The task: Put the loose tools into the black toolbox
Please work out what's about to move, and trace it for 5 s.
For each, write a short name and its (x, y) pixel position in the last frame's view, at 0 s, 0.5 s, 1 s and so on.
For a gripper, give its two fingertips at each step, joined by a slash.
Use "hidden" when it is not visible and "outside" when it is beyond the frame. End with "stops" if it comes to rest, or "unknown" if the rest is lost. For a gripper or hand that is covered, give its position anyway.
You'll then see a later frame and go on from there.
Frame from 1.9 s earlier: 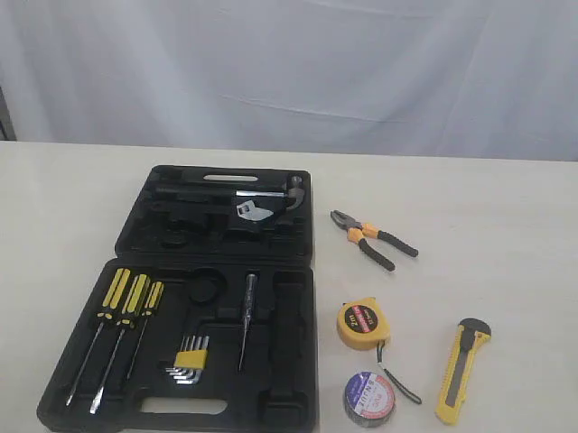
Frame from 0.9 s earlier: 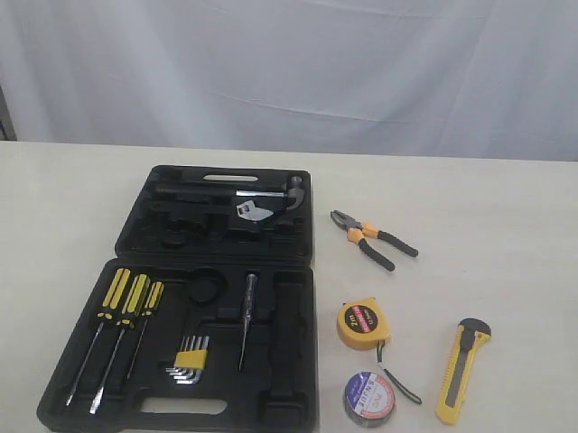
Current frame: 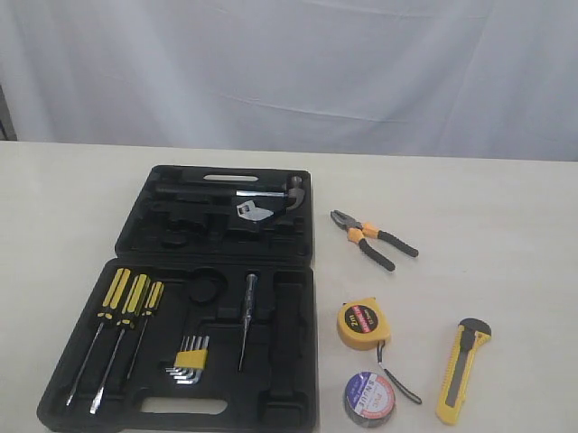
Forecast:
yellow utility knife: (462, 370) (462, 370) (462, 370) (462, 370) (462, 370) (462, 370) (462, 370) (462, 371) (481, 334) (389, 246) (318, 296)
robot's right gripper: outside (523, 280)/(523, 280) (493, 342)/(493, 342) (479, 354)/(479, 354) (450, 339)/(501, 353) (428, 327)/(493, 350) (424, 345)/(486, 368) (439, 355)/(485, 370) (466, 375)/(494, 380) (347, 222)/(376, 224) (281, 304)/(308, 303)

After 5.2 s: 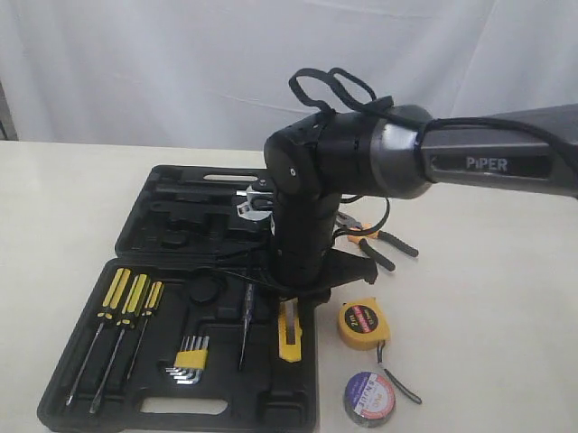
yellow utility knife: (289, 316) (285, 332) stops
robot's right gripper: (276, 310)/(303, 310) (265, 323)/(300, 324) (257, 316)/(302, 318) (282, 291)/(286, 291) (347, 229)/(347, 229) (403, 353)/(403, 353) (357, 366)/(415, 340) (348, 374)/(404, 346) (343, 395)/(398, 368) (340, 409)/(394, 383) (343, 410)/(389, 390)

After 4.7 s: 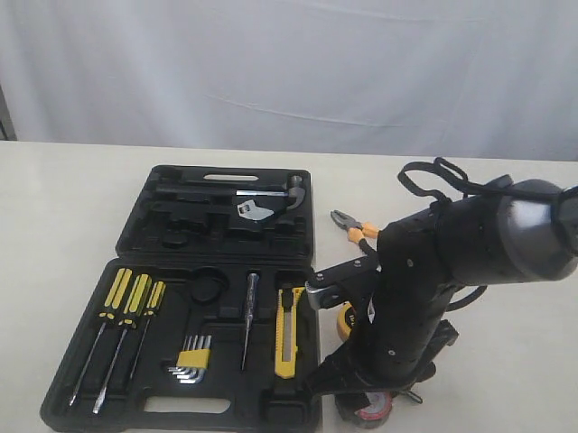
roll of electrical tape: (367, 401) (371, 397) (314, 256) (266, 259) (217, 262) (206, 269) (203, 278) (203, 283) stops
robot's right gripper: (343, 409)/(389, 388) (345, 408)/(392, 386) (283, 266)/(334, 251) (168, 226)/(218, 211) (181, 265)/(225, 249) (175, 277)/(220, 262) (174, 289)/(218, 272) (177, 291)/(221, 273) (171, 277)/(216, 260) (195, 270)/(195, 270) (200, 277)/(201, 277)

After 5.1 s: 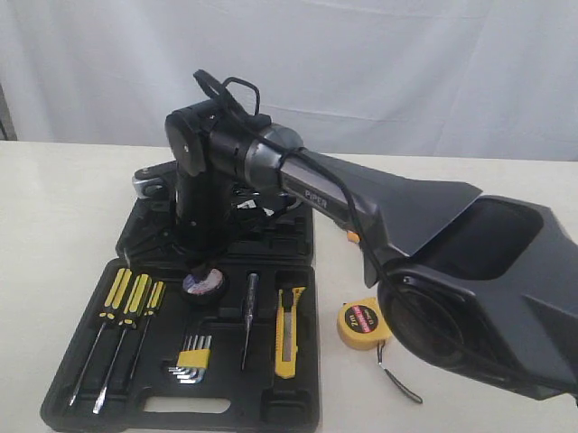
robot's right gripper: (196, 275)/(196, 275) (205, 297)/(205, 297) (206, 294)/(206, 294) (204, 282)/(204, 282) (207, 285)/(207, 285) (195, 293)/(196, 293) (182, 252)/(182, 252) (235, 163)/(235, 163) (405, 248)/(405, 248) (370, 294)/(375, 292) (332, 324)/(402, 297)

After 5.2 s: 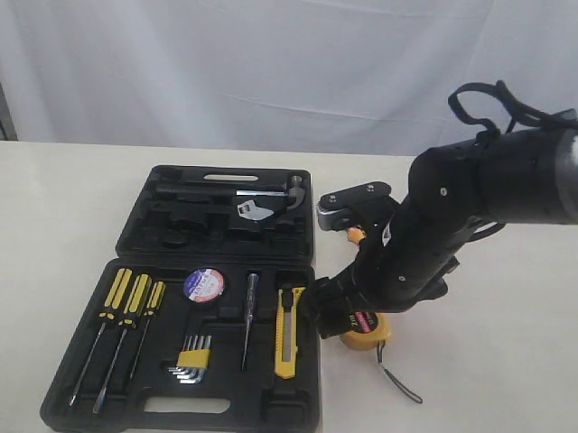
yellow utility knife: (287, 331) (287, 331) (287, 331) (287, 331) (287, 331) (287, 331) (287, 331) (287, 331) (287, 335) (287, 343) (286, 345)
yellow tape measure: (363, 325) (363, 325) (363, 325) (363, 325) (369, 324) (323, 259) (277, 195) (279, 221) (280, 238) (282, 243) (282, 244)
robot's right gripper: (325, 327)/(393, 302) (327, 327)/(397, 307) (336, 311)/(404, 296) (340, 327)/(398, 312) (346, 328)/(391, 315) (340, 261)/(390, 256) (257, 187)/(303, 196) (262, 221)/(304, 228) (259, 237)/(301, 242) (258, 248)/(301, 250) (254, 247)/(306, 250)

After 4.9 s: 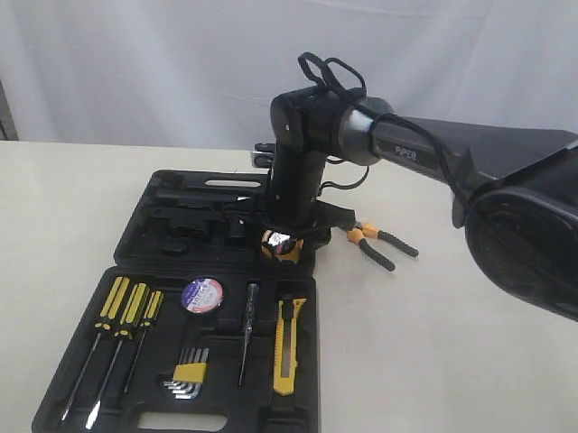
yellow tape measure: (282, 244) (284, 244) (284, 231) (283, 237) (283, 242) (285, 244) stops
robot's right gripper: (258, 252)/(304, 254) (264, 247)/(297, 247) (274, 215)/(275, 215) (280, 230)/(281, 230) (264, 238)/(277, 237) (263, 232)/(277, 230) (284, 208)/(284, 208) (294, 228)/(294, 228) (287, 209)/(287, 209) (288, 215)/(288, 215) (274, 243)/(274, 243)

